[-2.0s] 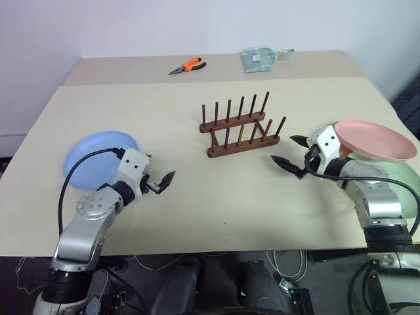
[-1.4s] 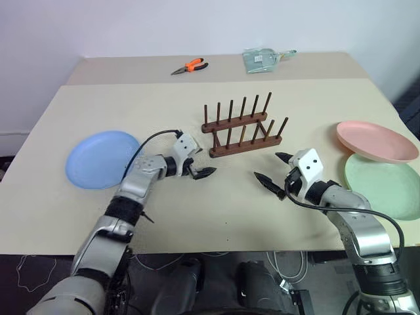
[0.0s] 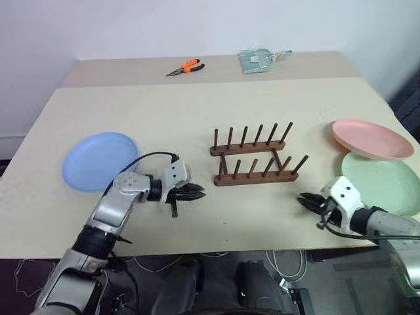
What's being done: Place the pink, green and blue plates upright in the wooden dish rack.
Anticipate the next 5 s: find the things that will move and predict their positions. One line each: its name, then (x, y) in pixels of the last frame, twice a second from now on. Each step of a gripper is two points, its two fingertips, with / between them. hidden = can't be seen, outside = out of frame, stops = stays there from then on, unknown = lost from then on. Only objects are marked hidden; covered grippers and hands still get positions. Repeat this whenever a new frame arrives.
wooden dish rack: (257, 157) (255, 147) (253, 136) stops
pink plate: (375, 140) (375, 140) (375, 140) (375, 140) (371, 112) (307, 66) (298, 88) (298, 113) stops
green plate: (385, 184) (385, 184) (385, 184) (385, 184) (385, 184) (385, 184) (385, 184) (385, 184) (386, 174) (388, 162) (350, 36)
left gripper: (204, 189)/(206, 195) (214, 176)/(217, 179) (218, 159)/(221, 162) (225, 169)/(227, 172) (230, 166)/(231, 169) (226, 165)/(227, 167) (224, 165)/(226, 167) (226, 168)/(228, 171) (228, 170)/(230, 172) (230, 172)/(232, 174) (219, 169)/(221, 172)
right gripper: (297, 199)/(300, 194) (286, 180)/(288, 177) (292, 161)/(297, 157) (360, 151)/(369, 141) (358, 136)/(362, 130) (301, 91)/(309, 88) (297, 98)/(306, 94) (310, 98)/(325, 93) (340, 119)/(352, 115) (353, 153)/(358, 148) (341, 31)/(355, 29)

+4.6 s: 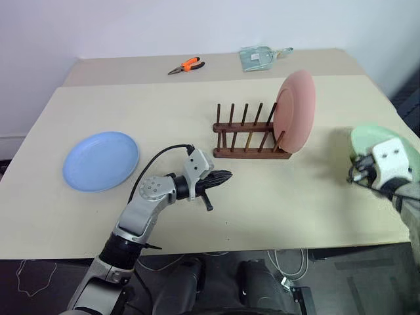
pink plate: (298, 113) (298, 113) (298, 113) (298, 113) (298, 113) (298, 113) (298, 113) (298, 113) (298, 113) (295, 112) (288, 112)
green plate: (388, 159) (332, 45) (260, 86) (264, 110) (264, 110) (264, 111) (264, 111) (264, 111) (264, 111) (261, 111) (256, 110)
blue plate: (101, 161) (101, 161) (101, 161) (101, 161) (99, 159) (97, 157) (95, 152) (103, 149) (110, 146) (140, 114) (186, 81)
left gripper: (231, 172)/(233, 175) (215, 168)/(217, 171) (201, 163)/(203, 166) (203, 162)/(206, 165) (147, 169)/(153, 173) (92, 176)/(100, 181) (70, 172)/(78, 178) (76, 156)/(82, 166) (90, 154)/(94, 163) (104, 125)/(108, 130) (144, 84)/(147, 89)
right gripper: (355, 160)/(360, 155) (324, 38)/(337, 36) (256, 69)/(264, 68) (250, 73)/(274, 79) (226, 102)/(246, 88) (202, 130)/(217, 98) (194, 146)/(206, 107) (195, 152)/(208, 114) (197, 154)/(208, 117) (192, 156)/(200, 118) (189, 142)/(189, 123)

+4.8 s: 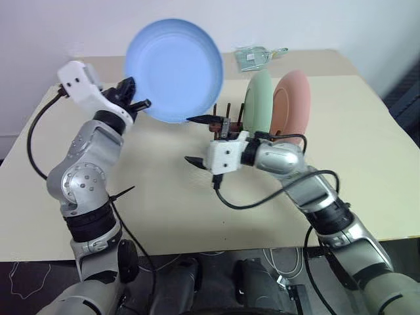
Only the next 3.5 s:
blue plate: (174, 71) (191, 79) (187, 61) (212, 78) (225, 89) (223, 92) (221, 102) (220, 112)
left gripper: (131, 77)/(135, 83) (141, 99)/(150, 104) (119, 130)/(142, 134) (148, 146)/(171, 154) (160, 149)/(181, 159) (163, 150)/(184, 159) (166, 150)/(187, 160) (169, 150)/(190, 161)
right gripper: (184, 157)/(186, 119) (187, 126)/(190, 117) (177, 103)/(189, 97) (203, 85)/(213, 84) (216, 82)/(224, 82) (211, 73)/(224, 70) (204, 69)/(223, 62) (196, 65)/(222, 54)

